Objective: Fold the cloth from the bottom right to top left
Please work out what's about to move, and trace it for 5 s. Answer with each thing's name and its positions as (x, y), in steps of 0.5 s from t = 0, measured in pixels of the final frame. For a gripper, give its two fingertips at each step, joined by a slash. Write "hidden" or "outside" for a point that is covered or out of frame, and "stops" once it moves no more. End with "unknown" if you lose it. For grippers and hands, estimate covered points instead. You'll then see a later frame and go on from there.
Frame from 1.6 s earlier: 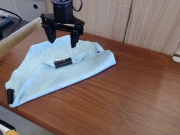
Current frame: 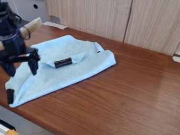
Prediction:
light blue cloth: (56, 67) (56, 67) (56, 67) (57, 67) (60, 65) (67, 62) (72, 60) (74, 60) (75, 60) (74, 61) (74, 61)
black robot gripper: (12, 76)/(35, 75) (9, 84)/(28, 82) (5, 91)/(22, 89) (8, 93)/(19, 92) (16, 89)/(20, 88) (31, 74)/(35, 73) (49, 64)/(53, 63) (65, 67)/(68, 66) (80, 69)/(84, 68) (76, 68)/(86, 66) (71, 67)/(88, 64)

